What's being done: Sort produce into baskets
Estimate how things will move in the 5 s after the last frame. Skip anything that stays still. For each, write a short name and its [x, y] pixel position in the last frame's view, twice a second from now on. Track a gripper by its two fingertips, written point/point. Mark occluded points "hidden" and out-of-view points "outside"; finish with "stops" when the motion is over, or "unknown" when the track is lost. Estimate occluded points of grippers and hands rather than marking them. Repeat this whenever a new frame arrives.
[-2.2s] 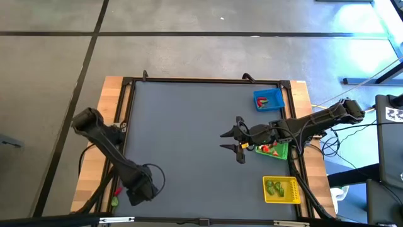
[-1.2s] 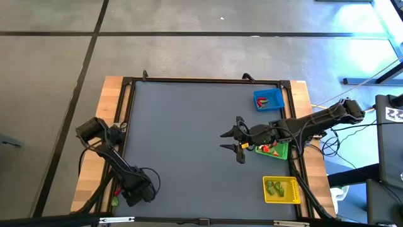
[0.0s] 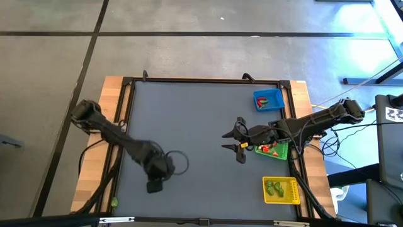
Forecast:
red chili pepper: hidden hidden hidden [211, 137] [232, 121] [253, 105] hidden hidden hidden hidden hidden
robot's left gripper: [154, 178]/[154, 180] [189, 153]/[189, 154] [203, 143]/[203, 145] [206, 142]/[206, 144] [206, 137]/[206, 143] [202, 138]/[201, 145] [202, 139]/[202, 146] [202, 140]/[201, 146] [203, 138]/[203, 147] [206, 141]/[206, 153] [163, 169]/[165, 181]
robot's right gripper: [221, 146]/[222, 137] [218, 149]/[220, 139] [202, 151]/[203, 143] [201, 144]/[202, 142] [205, 141]/[206, 139] [234, 117]/[234, 116] [255, 101]/[256, 100] [261, 99]/[262, 98] [259, 102]/[265, 98] [239, 120]/[244, 113] [225, 141]/[228, 131]

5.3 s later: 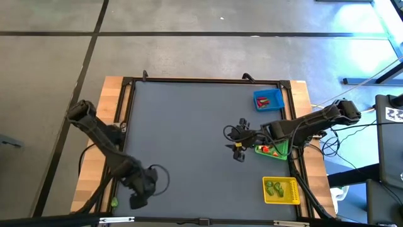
light green vegetable: [115, 202] hidden hidden hidden hidden [191, 154] [195, 154] [201, 154] [202, 148] stops
robot's left gripper: [141, 183]/[143, 195] [121, 192]/[121, 204] [116, 197]/[114, 209] [115, 197]/[114, 204] [139, 189]/[139, 192] [180, 161]/[180, 165] [204, 153]/[204, 157] [206, 153]/[206, 157] [206, 150]/[206, 154] [206, 146]/[206, 149] [206, 146]/[206, 150]
robot's right gripper: [225, 146]/[228, 136] [226, 146]/[228, 137] [226, 146]/[228, 137] [226, 146]/[228, 136] [225, 147]/[227, 137] [219, 147]/[220, 137] [205, 156]/[204, 145] [204, 159]/[203, 153] [207, 159]/[205, 152] [207, 152]/[207, 145] [206, 150]/[206, 144]

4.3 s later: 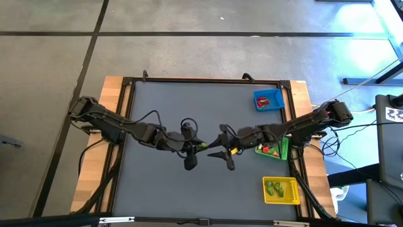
light green vegetable: [202, 145] [202, 146] [202, 147] [213, 135] [228, 120] [254, 96] [254, 133] [270, 177] [276, 187] hidden [275, 184]
robot's left gripper: [206, 145]/[207, 149] [206, 146]/[206, 150] [206, 146]/[206, 150] [206, 145]/[207, 152] [189, 132]/[190, 142] [185, 129]/[187, 138] [185, 129]/[187, 137] [185, 127]/[187, 135] [185, 127]/[187, 135] [188, 126]/[190, 135] [193, 129]/[193, 134]
robot's right gripper: [207, 155]/[206, 148] [206, 150]/[206, 144] [206, 148]/[206, 147] [206, 147]/[206, 147] [224, 127]/[224, 127] [256, 99]/[256, 98] [256, 129]/[256, 129] [272, 172]/[272, 172] [279, 183]/[279, 183] [263, 177]/[264, 172] [242, 147]/[242, 146]

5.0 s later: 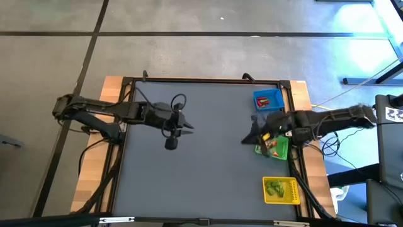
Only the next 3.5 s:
robot's left gripper: [193, 129]/[193, 134] [187, 111]/[187, 111] [186, 109]/[186, 109] [174, 113]/[174, 114] [164, 114]/[165, 115] [159, 116]/[159, 117] stops
robot's right gripper: [242, 147]/[242, 146] [250, 121]/[250, 120] [256, 114]/[256, 114] stops

